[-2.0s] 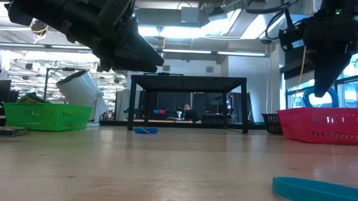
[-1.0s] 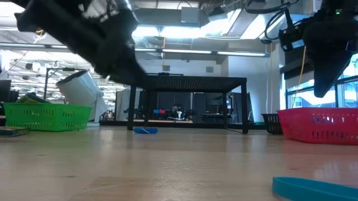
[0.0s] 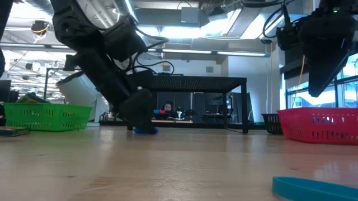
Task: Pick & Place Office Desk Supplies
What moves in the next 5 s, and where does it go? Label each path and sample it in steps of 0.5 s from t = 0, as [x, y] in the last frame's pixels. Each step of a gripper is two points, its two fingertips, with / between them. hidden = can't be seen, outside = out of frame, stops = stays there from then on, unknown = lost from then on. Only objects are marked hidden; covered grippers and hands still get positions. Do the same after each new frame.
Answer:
blue-handled scissors: [145, 130] [144, 126] [164, 78] [175, 49] hidden hidden hidden hidden hidden hidden hidden
robot's left gripper: [144, 136]/[149, 139] [144, 142]/[145, 143] [172, 105]/[172, 104] outside outside outside outside outside outside outside outside
robot's right gripper: [312, 95]/[314, 97] [308, 94]/[310, 96] [299, 89]/[302, 94] [217, 5]/[217, 21] outside outside outside outside outside outside outside

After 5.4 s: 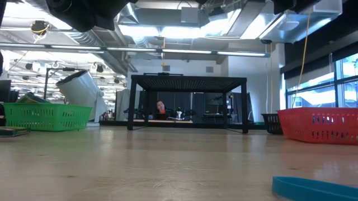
blue-handled scissors: hidden hidden hidden [228, 25] [317, 81] [336, 102] hidden hidden hidden hidden hidden
robot's left gripper: outside outside outside [156, 78]/[145, 65] [153, 85]/[148, 74] [147, 79]/[143, 67] [149, 71]/[145, 57] [146, 70]/[138, 55] outside outside outside
robot's right gripper: outside outside outside [221, 17]/[221, 21] [318, 85]/[319, 85] [333, 107]/[335, 107] [338, 116]/[342, 113] [309, 93]/[315, 93] [247, 8]/[249, 27] [251, 43]/[251, 58] [259, 59]/[257, 73]

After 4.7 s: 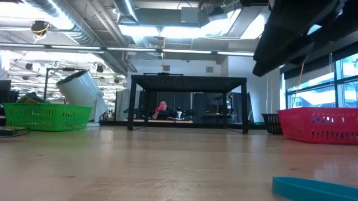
robot's left gripper: outside outside outside outside outside outside outside outside outside outside [70, 48]/[70, 48]
robot's right gripper: [256, 59]/[255, 73] [259, 59]/[257, 73] [259, 59]/[257, 73] [259, 59]/[257, 73] [253, 59]/[253, 72] [252, 57]/[251, 70] [252, 57]/[251, 70] [252, 57]/[251, 70] [248, 56]/[248, 69] [224, 58]/[229, 67] [213, 60]/[219, 68]

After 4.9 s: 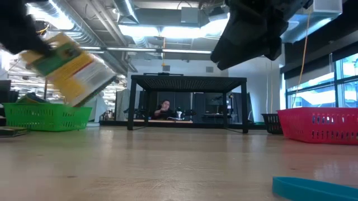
yellow and green crayon box: [70, 69] [97, 55] [89, 59] [74, 52] [43, 67] [63, 72] [55, 84] [47, 96] [44, 101] stops
robot's left gripper: [52, 55]/[52, 55] [81, 49]/[81, 49] [79, 49]/[79, 49] [73, 31]/[73, 31] [31, 52]/[31, 52] [52, 61]/[52, 61] [49, 71]/[49, 71] [34, 79]/[34, 80] [34, 80]/[34, 81] outside outside

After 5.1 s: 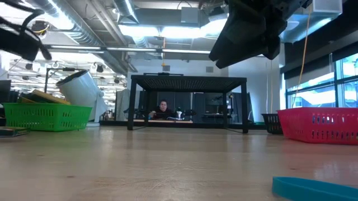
yellow and green crayon box: [7, 132] [7, 132] [30, 133] [54, 135] [54, 135] [54, 135] [65, 135] [76, 136] [84, 136] stops
robot's left gripper: outside outside [9, 128]/[3, 133] [75, 119]/[71, 116] [18, 105]/[19, 102] outside/[6, 133] [11, 137]/[19, 134] [30, 140]/[38, 134] [41, 142]/[48, 138] [52, 139]/[58, 135] [49, 140]/[51, 139]
robot's right gripper: [211, 59]/[217, 66] [210, 58]/[217, 65] [210, 57]/[216, 65] [203, 51]/[210, 59] [155, 83]/[164, 91] [133, 112]/[144, 119] [123, 123]/[134, 125] [127, 129]/[137, 129] [133, 131]/[143, 130] [126, 136]/[136, 135] [122, 136]/[133, 135]

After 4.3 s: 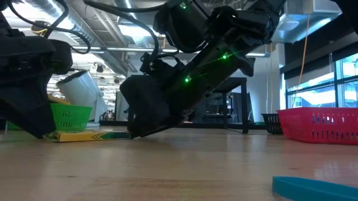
yellow and green crayon box: [88, 136] [85, 135] [83, 135] [81, 135] [80, 135] [78, 135] [78, 135] [81, 135] [80, 135] [82, 123] [84, 110]
robot's left gripper: [48, 141]/[54, 136] [54, 138]/[58, 136] [44, 143]/[47, 141] [48, 138]/[48, 138] [51, 104]/[51, 104] [28, 127]/[37, 123] [35, 139]/[52, 131] [53, 137]/[69, 127] [50, 139]/[62, 133] [51, 133]/[51, 132] [69, 87]/[69, 87]
robot's right gripper: [131, 140]/[141, 138] [123, 136]/[134, 135] stops

